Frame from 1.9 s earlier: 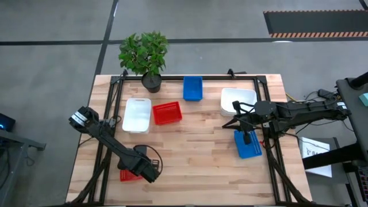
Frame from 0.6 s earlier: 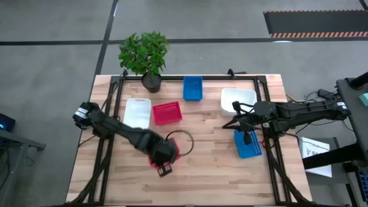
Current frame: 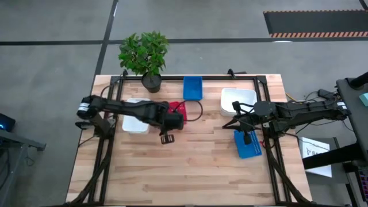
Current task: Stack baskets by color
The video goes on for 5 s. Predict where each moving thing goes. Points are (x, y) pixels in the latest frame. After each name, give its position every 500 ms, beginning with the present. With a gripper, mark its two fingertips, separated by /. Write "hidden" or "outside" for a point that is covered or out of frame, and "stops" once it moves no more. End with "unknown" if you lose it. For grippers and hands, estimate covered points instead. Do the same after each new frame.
red plastic basket: (172, 114) (167, 105) (167, 108) (168, 110) stops
white plastic basket: (137, 116) (137, 116) (137, 116) (137, 116) (137, 116) (137, 116) (137, 116) (137, 116) (137, 116) (135, 117) (135, 125)
robot's left gripper: (171, 124)/(171, 124) (165, 114)/(165, 114) (166, 116)/(166, 116) (167, 117)/(167, 118) (168, 117)/(168, 121) (165, 129)/(166, 134) (151, 128)/(152, 133) (141, 128)/(142, 133) (139, 128)/(140, 133) (139, 131)/(139, 132) (137, 137)/(137, 137)

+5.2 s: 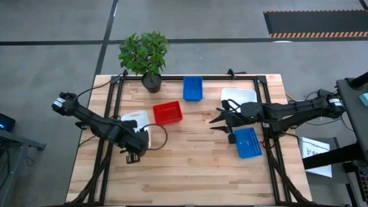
white plastic basket: (136, 131) (164, 152) (173, 151) (175, 147) (175, 144) (181, 133) (196, 118) (226, 101) (238, 98) (240, 97) (241, 96)
robot's left gripper: (139, 144)/(139, 144) (154, 166)/(154, 166) (163, 169)/(163, 169) (166, 164)/(166, 164) (168, 160)/(168, 162) (169, 146)/(166, 153) (169, 133)/(168, 141) stops
robot's right gripper: (210, 127)/(209, 123) (192, 150)/(187, 143) (185, 159)/(179, 154) (184, 157)/(179, 152) (184, 157)/(184, 157) (186, 149)/(186, 149) (198, 132)/(198, 132) (220, 113)/(220, 113) (230, 111)/(230, 111) (233, 109)/(233, 109) (235, 108)/(235, 108)

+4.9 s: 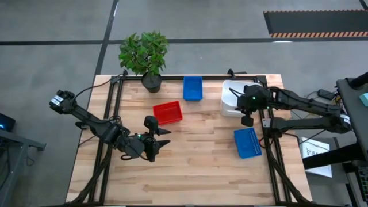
robot's left gripper: (171, 132)/(170, 139) (170, 132)/(170, 139) (170, 132)/(170, 139) (170, 132)/(170, 139) (170, 132)/(170, 139) (170, 131)/(170, 139) (170, 131)/(170, 139) (169, 131)/(169, 139) (169, 127)/(170, 135) (170, 122)/(172, 130) (170, 122)/(172, 130)
robot's right gripper: (234, 108)/(234, 108) (235, 107)/(235, 107) (234, 109)/(234, 109) (235, 106)/(236, 105) (235, 107)/(236, 103) (236, 105)/(237, 103) (234, 107)/(235, 104) (227, 110)/(228, 106) (223, 129)/(224, 126) (234, 154)/(234, 150) (249, 167)/(249, 160)

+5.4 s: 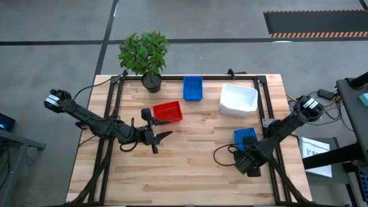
blue plastic basket: (248, 143) (243, 146) (222, 135) (201, 117) (198, 101) (194, 85) stops
robot's left gripper: (170, 122)/(172, 130) (170, 122)/(172, 130) (165, 117)/(166, 124) (152, 109)/(155, 117) (152, 107)/(155, 115) (151, 106)/(154, 114) (151, 106)/(154, 113) (151, 106)/(154, 113) (151, 106)/(154, 113) (151, 118)/(151, 126) (148, 124)/(147, 132)
robot's right gripper: (248, 162)/(248, 157) (245, 162)/(245, 162) (219, 155)/(219, 155) (197, 125)/(197, 125) (193, 101)/(193, 101) (191, 93)/(191, 93) (191, 93)/(191, 92) (189, 93)/(189, 90) (186, 94)/(186, 94) (179, 108)/(179, 108) (186, 131)/(186, 131)

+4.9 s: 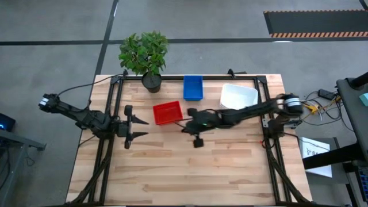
robot's left gripper: (148, 124)/(148, 132) (143, 121)/(143, 129) (140, 121)/(140, 129) (140, 118)/(141, 127) (142, 120)/(142, 128) (144, 122)/(144, 130) stops
robot's right gripper: (180, 130)/(180, 130) (204, 125)/(204, 125) (223, 115)/(223, 115) (234, 115)/(234, 115) (233, 122)/(233, 122) stops

